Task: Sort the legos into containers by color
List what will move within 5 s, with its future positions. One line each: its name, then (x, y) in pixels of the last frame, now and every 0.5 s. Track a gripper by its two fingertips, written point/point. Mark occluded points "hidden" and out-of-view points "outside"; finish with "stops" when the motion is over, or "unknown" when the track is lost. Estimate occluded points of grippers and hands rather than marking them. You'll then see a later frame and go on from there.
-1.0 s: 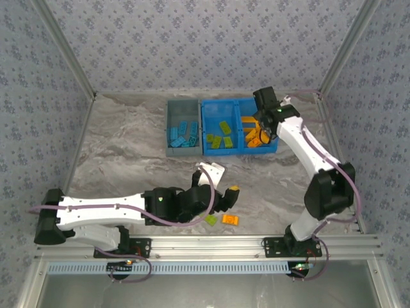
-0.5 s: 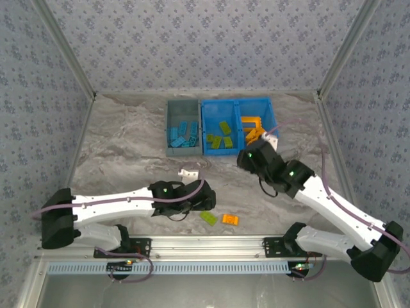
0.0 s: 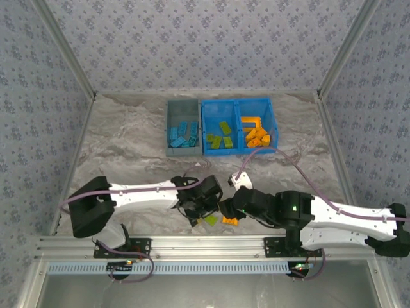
green lego brick: (208, 218) (209, 217) (209, 214) (208, 211) (205, 192) (213, 149) (218, 125) (216, 128) stops
robot's left gripper: (201, 221)/(217, 211) (206, 220)/(214, 213) (204, 216)/(212, 209) (206, 216)/(212, 211) (203, 184)/(209, 180) (211, 124)/(217, 122) (212, 121)/(218, 120) (209, 124)/(224, 121) (201, 117)/(221, 115) (176, 190)/(193, 191) (166, 202)/(182, 200)
robot's right gripper: (222, 202)/(237, 194) (231, 200)/(246, 193) (234, 198)/(250, 191) (242, 191)/(259, 187) (241, 183)/(257, 179) (242, 147)/(259, 147) (225, 142)/(242, 141) (233, 147)/(250, 145) (232, 193)/(248, 190) (224, 226)/(241, 215) (229, 214)/(243, 208)

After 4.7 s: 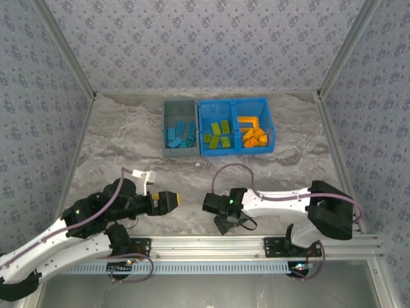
orange lego brick: hidden hidden (239, 217) (246, 210) (252, 174) (246, 139) (244, 133) stops
robot's left gripper: (166, 199)/(180, 198) (169, 201)/(184, 199) (176, 203)/(191, 201) (187, 206)/(203, 206) (211, 169)/(233, 173) (221, 160)/(244, 165) (221, 160)/(244, 165) (208, 158)/(231, 162) (123, 164)/(147, 155) (95, 178)/(119, 168) (99, 159)/(121, 151)
robot's right gripper: (225, 225)/(242, 215) (230, 211)/(242, 207) (232, 214)/(243, 213) (238, 210)/(246, 210) (262, 149)/(268, 152) (248, 123)/(254, 126) (242, 127)/(250, 131) (252, 115)/(261, 119) (278, 150)/(302, 158) (283, 164)/(307, 169) (277, 148)/(300, 151)

